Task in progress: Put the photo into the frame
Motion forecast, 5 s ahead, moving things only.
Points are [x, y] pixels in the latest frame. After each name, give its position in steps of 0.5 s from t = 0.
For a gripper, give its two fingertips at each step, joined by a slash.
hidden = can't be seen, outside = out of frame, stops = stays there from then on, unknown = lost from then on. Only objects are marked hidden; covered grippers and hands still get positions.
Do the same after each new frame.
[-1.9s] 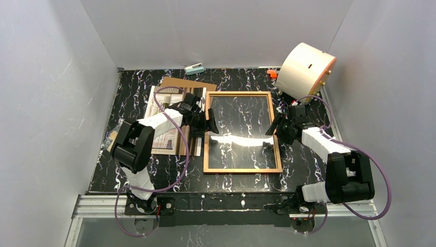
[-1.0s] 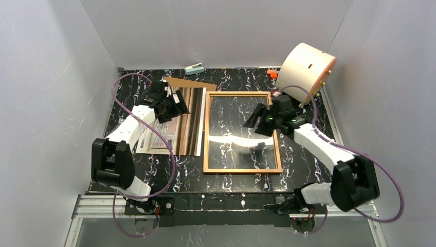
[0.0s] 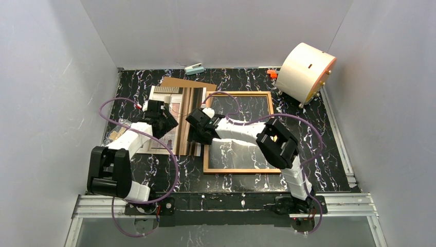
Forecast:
printed photo with white back: [174, 119] [174, 119] [174, 119] [173, 119] [173, 119] [172, 117] [171, 115] [175, 109] [193, 105] stops
robot's left gripper: [163, 134]/[174, 125] [164, 137]/[173, 130] [163, 137]/[172, 130] [163, 137]/[171, 130] [163, 137]/[171, 130] [163, 137]/[171, 130] [159, 136]/[170, 128] [146, 126]/[163, 112] [163, 130]/[173, 113] [177, 131]/[179, 112] [177, 126]/[176, 116]
robot's right gripper: [190, 141]/[201, 143] [192, 139]/[203, 141] [190, 140]/[201, 143] [186, 144]/[197, 148] [187, 137]/[196, 142] [190, 135]/[195, 138] [188, 134]/[188, 134] [187, 117]/[187, 117] [197, 105]/[197, 105] [200, 106]/[200, 106] [202, 111]/[202, 111]

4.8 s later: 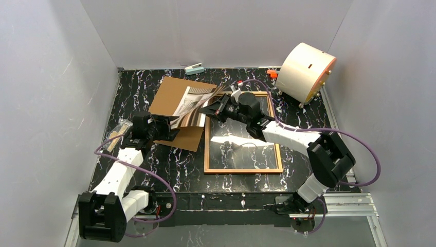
printed photo with white back: [193, 107] [191, 107] [189, 108] [188, 108] [188, 108] [185, 108] [183, 109] [186, 110] [192, 105] [195, 90] [221, 105]
robot's left gripper: [179, 128]/[178, 117] [176, 128]/[175, 115] [175, 123]/[174, 121] [171, 118]/[171, 118] [170, 112]/[170, 111] [170, 111]/[170, 110] [169, 109]/[169, 109] [167, 110]/[166, 97] [159, 88]/[163, 69] [149, 77]/[160, 64] [154, 89]/[168, 76]
robot's right gripper: [200, 110]/[200, 110] [202, 111]/[202, 111] [203, 112]/[203, 112] [211, 111]/[219, 116] [221, 130]/[231, 117] [216, 130]/[221, 118] [210, 118]/[212, 113] [210, 113]/[210, 113] [214, 103]/[214, 103] [216, 101]/[216, 101] [240, 99]/[240, 99]

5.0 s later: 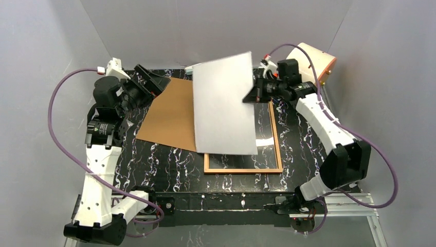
printed photo with white back: [223, 106] [240, 129] stops
robot's left gripper: [155, 90]/[169, 78] [165, 113]/[179, 101] [172, 121]/[186, 109] [176, 122]/[189, 111] [177, 123]/[190, 112] [175, 124]/[190, 113] [163, 112]/[180, 103] [144, 107]/[162, 100] [141, 115]/[157, 107] [142, 118]/[158, 110] [142, 122]/[154, 111]
robot's right gripper: [243, 100]/[243, 100] [259, 119]/[259, 119] [260, 117]/[260, 117] [258, 117]/[259, 117] [257, 116]/[268, 118] [265, 114]/[277, 116] [207, 132]/[215, 133] [194, 137]/[200, 138] [199, 133]/[206, 135] [198, 133]/[205, 135] [191, 132]/[199, 135]

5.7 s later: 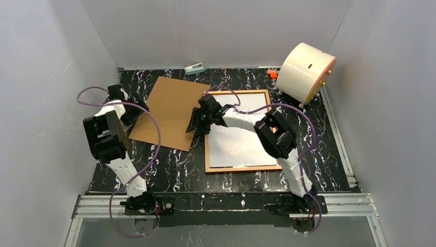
brown backing board: [172, 113] [172, 112] [172, 111] [172, 111] [172, 111] [172, 111] [171, 111] [172, 110] [178, 110] [187, 112] [196, 119]
robot's left gripper: [137, 122]/[150, 112] [136, 123]/[149, 113] [139, 128]/[152, 116] [139, 128]/[152, 116] [137, 127]/[152, 115] [139, 120]/[153, 109] [143, 115]/[153, 105] [142, 115]/[151, 106] [142, 120]/[152, 110] [161, 126]/[171, 116] [166, 130]/[176, 120]
robot's right gripper: [186, 132]/[193, 134] [187, 130]/[195, 132] [197, 114]/[207, 117] [197, 114]/[204, 115] [194, 116]/[201, 117] [197, 115]/[205, 117] [194, 114]/[201, 117] [192, 114]/[200, 117] [189, 104]/[196, 107] [202, 116]/[207, 118] [214, 122]/[220, 125]

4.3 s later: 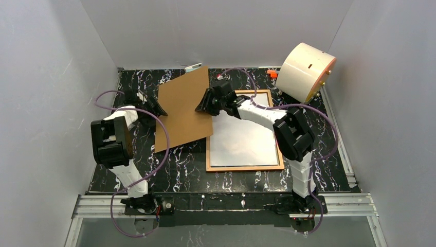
brown backing board: [183, 110] [195, 117] [199, 123] [200, 124] [199, 123] [197, 120] [198, 116] [195, 114] [192, 112] stops
robot's left gripper: [157, 124]/[167, 115] [165, 128]/[175, 119] [167, 131]/[177, 122] [166, 133]/[177, 123] [166, 134]/[177, 124] [164, 134]/[177, 124] [155, 133]/[168, 118] [165, 149]/[171, 130] [177, 147]/[178, 127] [182, 148]/[182, 128] [179, 145]/[175, 128]
robot's right gripper: [195, 110]/[201, 112] [211, 119]/[217, 121] [219, 128]/[226, 132] [225, 129]/[232, 132] [222, 123]/[226, 125] [220, 114]/[220, 114] [221, 108]/[221, 108] [215, 106]/[215, 106] [212, 107]/[212, 107] [211, 107]/[211, 107] [208, 110]/[208, 110]

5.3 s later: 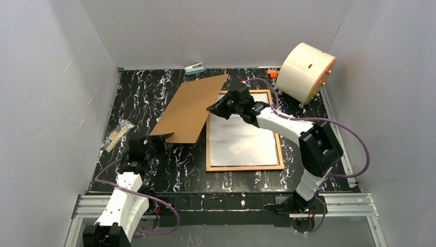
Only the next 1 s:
robot's left gripper: [175, 139]/[173, 133] [169, 131]/[169, 129] [159, 116]/[158, 115]

